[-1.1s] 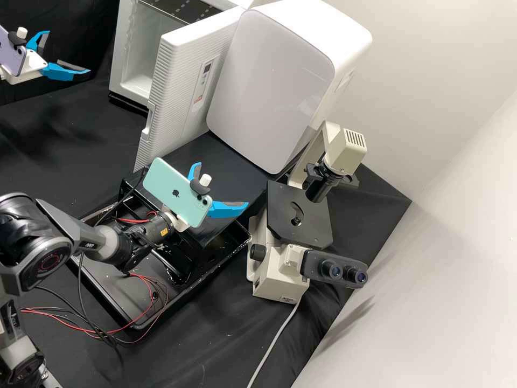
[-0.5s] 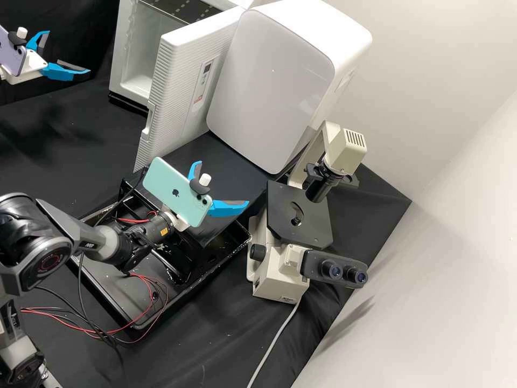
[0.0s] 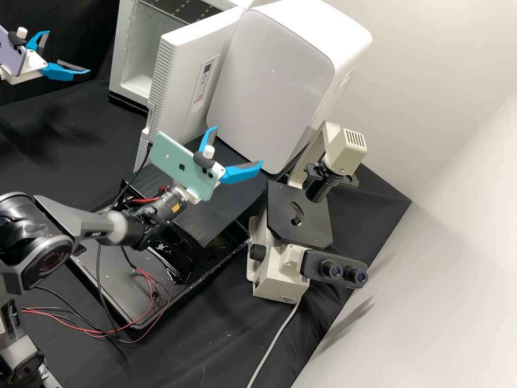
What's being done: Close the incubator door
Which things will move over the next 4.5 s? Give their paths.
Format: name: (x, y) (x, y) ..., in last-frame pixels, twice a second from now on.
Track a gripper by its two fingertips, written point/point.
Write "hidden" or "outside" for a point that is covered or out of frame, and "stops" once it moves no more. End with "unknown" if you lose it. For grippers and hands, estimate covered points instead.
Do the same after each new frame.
white ribbed incubator door: (187, 86) (187, 86) (187, 86) (187, 86) (180, 86) (164, 72) (166, 61) stops
right gripper: (217, 126)/(263, 161) (225, 92)/(263, 114) (224, 73)/(252, 86) (225, 57)/(245, 65) (218, 48)/(228, 52) (182, 10)/(187, 11) (181, 10)/(186, 11) (179, 14)/(184, 16) (174, 41)/(179, 43) (178, 71)/(183, 73)

